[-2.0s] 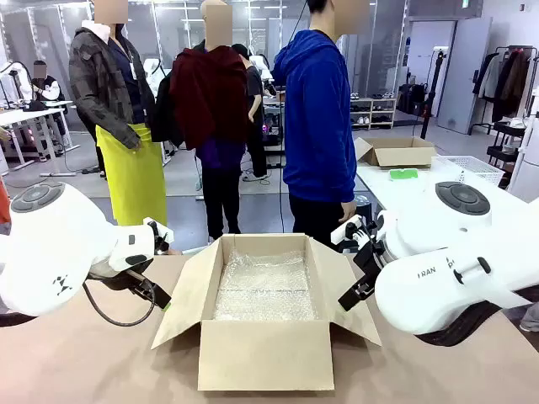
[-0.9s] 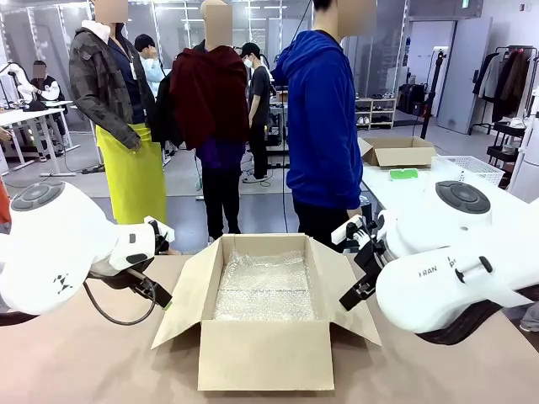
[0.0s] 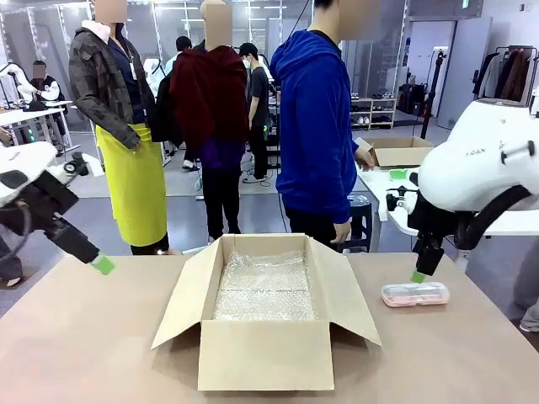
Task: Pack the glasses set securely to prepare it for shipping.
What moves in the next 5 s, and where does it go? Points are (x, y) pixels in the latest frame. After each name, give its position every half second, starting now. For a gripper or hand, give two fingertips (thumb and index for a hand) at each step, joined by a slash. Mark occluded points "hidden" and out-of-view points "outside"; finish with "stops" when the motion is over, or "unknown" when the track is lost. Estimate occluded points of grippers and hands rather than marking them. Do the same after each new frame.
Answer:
pink glasses case: (415, 294) (415, 294) (415, 294) (415, 294) (415, 294) (414, 293) (417, 278) (403, 244) (341, 225) (287, 231) (268, 254)
green glasses case: (403, 174) (401, 172) (389, 159) (378, 144) (383, 144) (387, 140) (385, 138) (382, 139) hidden hidden hidden
hand on the left: (346, 237)/(335, 243) (337, 223)/(326, 230) (357, 197)/(347, 205) (414, 169)/(409, 180) (459, 165)/(462, 174) (468, 148)/(468, 159) (415, 122)/(416, 131) (391, 120)/(394, 130) outside outside outside
hand on the right: (364, 167)/(373, 167) (383, 169)/(393, 166) (376, 157)/(386, 158) (368, 141)/(376, 147) outside outside (373, 135)/(379, 144) (370, 136)/(377, 144) outside outside outside
robot's right gripper: (418, 255)/(413, 280) (418, 255)/(425, 280) (413, 256)/(425, 282) (414, 269)/(428, 292) (412, 284)/(424, 308) (410, 291)/(419, 309) (410, 283)/(418, 299) (409, 235)/(416, 249) (341, 223)/(341, 236) (287, 229)/(284, 241) (269, 253)/(266, 265)

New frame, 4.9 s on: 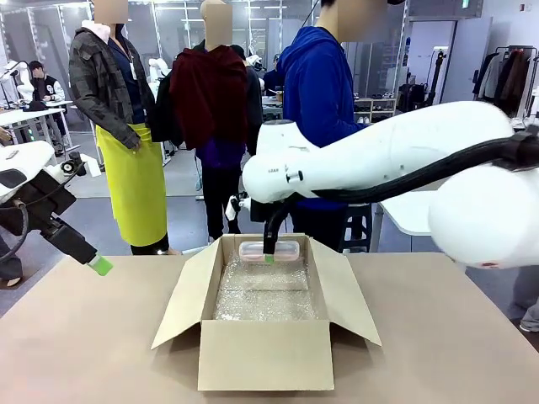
pink glasses case: (269, 251) (264, 266) (266, 272) stops
hand on the left: outside (382, 136)/(387, 141) (394, 135)/(400, 141) (392, 134)/(399, 140) (396, 134)/(403, 139) (372, 143)/(376, 149) outside outside outside (371, 151)/(370, 161) (368, 154)/(367, 165)
hand on the right: outside outside (391, 131)/(401, 136) outside outside (374, 140)/(382, 145) outside outside outside (378, 146)/(396, 156) (377, 149)/(391, 160)
robot's right gripper: (271, 248)/(268, 261) (266, 264)/(263, 276) (268, 262)/(264, 278) (269, 259)/(264, 277) (269, 259)/(264, 277) (269, 259)/(264, 277) (277, 238)/(272, 255) (312, 224)/(300, 241) (366, 230)/(346, 246) (426, 237)/(403, 249) (426, 238)/(403, 250)

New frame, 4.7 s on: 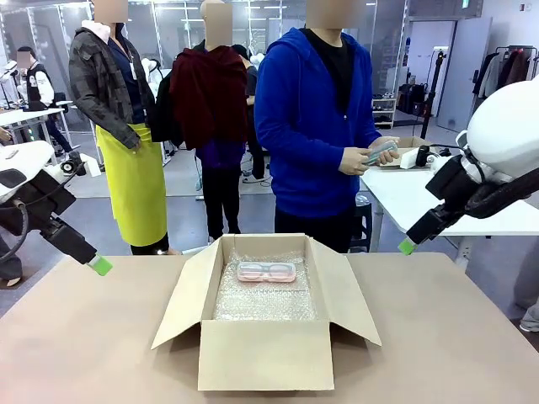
green glasses case: (379, 153) (373, 158) (366, 164) (349, 170) (343, 172) (345, 173) (355, 172) stops
hand on the left: (371, 151)/(370, 161) (366, 156)/(366, 167) (361, 161)/(361, 173) (345, 171)/(342, 182) (338, 175)/(335, 186) (339, 176)/(337, 188) (350, 175)/(348, 187) stops
hand on the right: (378, 146)/(396, 156) (376, 152)/(388, 162) (374, 158)/(380, 169) (361, 166)/(364, 177) (356, 167)/(359, 178) (357, 167)/(360, 178) (366, 165)/(369, 177) stops

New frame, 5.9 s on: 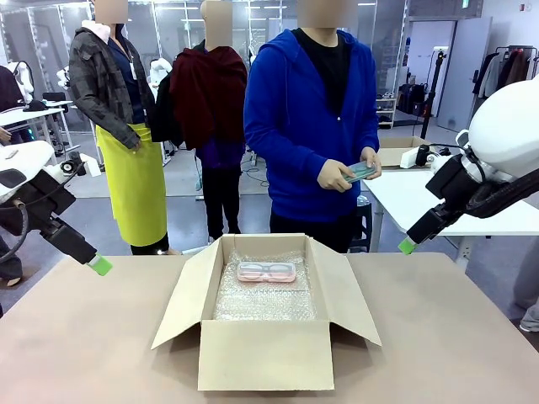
green glasses case: (358, 172) (358, 173) (358, 175) (357, 180) (358, 179) (362, 174) (370, 171) (378, 168) (383, 170) (384, 173) (378, 175)
hand on the left: (354, 175)/(350, 187) (354, 176)/(350, 188) (354, 179)/(349, 190) (353, 183)/(349, 194) (354, 182)/(350, 193) (358, 177)/(355, 188) (366, 171)/(362, 182) (375, 161)/(372, 173) (376, 161)/(378, 176) (376, 163)/(378, 180) (372, 167)/(370, 184)
hand on the right: (370, 165)/(372, 177) (370, 166)/(372, 178) (370, 169)/(372, 181) (369, 175)/(371, 186) (370, 174)/(372, 185) (374, 169)/(377, 180) (382, 166)/(383, 178) (392, 165)/(391, 179) (396, 167)/(396, 183) (398, 169)/(397, 186) (397, 171)/(395, 188)

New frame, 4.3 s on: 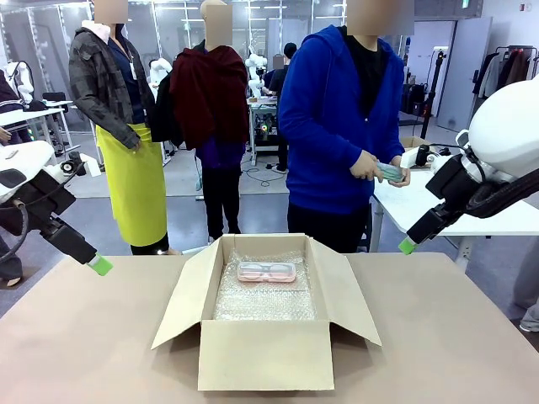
green glasses case: (386, 172) (380, 174) (372, 182) (371, 184) (388, 229) (405, 274) (415, 295) (412, 299) stops
hand on the left: (377, 162)/(382, 178) (374, 165)/(373, 183) (367, 173)/(364, 191) (365, 178)/(363, 197) (380, 216)/(376, 236) (396, 254)/(388, 274) (406, 272)/(399, 297) (401, 251)/(390, 261) (397, 228)/(390, 236) (393, 208)/(392, 216) (390, 187)/(395, 197)
hand on the right: (399, 168)/(398, 185) (397, 170)/(396, 187) (392, 176)/(388, 194) (391, 178)/(387, 195) (371, 188)/(370, 201) (351, 198)/(352, 207) (348, 200)/(349, 208) (352, 201)/(352, 211) outside outside outside
robot's right gripper: (426, 238)/(403, 250) (426, 238)/(403, 250) (426, 238)/(403, 250) (426, 238)/(403, 250) (426, 238)/(403, 250) (426, 238)/(403, 250) (426, 238)/(403, 250) (426, 238)/(403, 250) (426, 238)/(403, 250) (443, 240)/(410, 245) (448, 253)/(409, 253)

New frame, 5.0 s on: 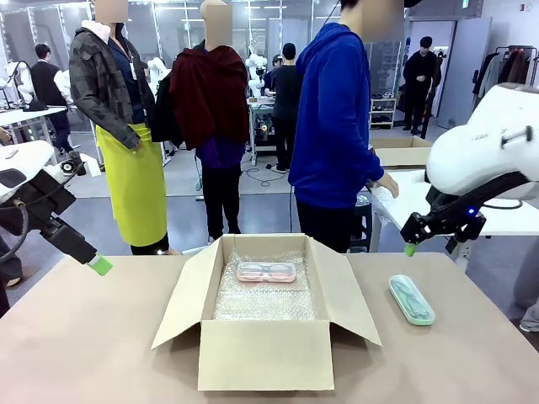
green glasses case: (411, 300) (411, 300) (411, 300) (411, 300) (414, 300) (412, 289) (411, 260) (365, 248) (305, 262) (272, 282) (264, 299)
clear bubble wrap sheet: (381, 200) (384, 196) (387, 191) (391, 187) (392, 187) (392, 187) (392, 187) hidden (396, 183) hidden hidden
hand on the left: (390, 187)/(395, 197) (401, 186)/(402, 197) (411, 186)/(408, 196) (422, 185)/(415, 196) (428, 193)/(419, 202) (424, 189)/(419, 198) (411, 195)/(406, 202) (433, 179)/(436, 188) outside outside (416, 89)/(422, 93)
robot's right gripper: (448, 253)/(409, 253) (439, 284)/(402, 283) (431, 296)/(395, 295) (430, 304)/(396, 305) (425, 308)/(406, 307) (426, 303)/(402, 302) (427, 263)/(405, 267) (384, 245)/(376, 258) (302, 257)/(302, 273) (274, 274)/(272, 290) (271, 296)/(267, 312)

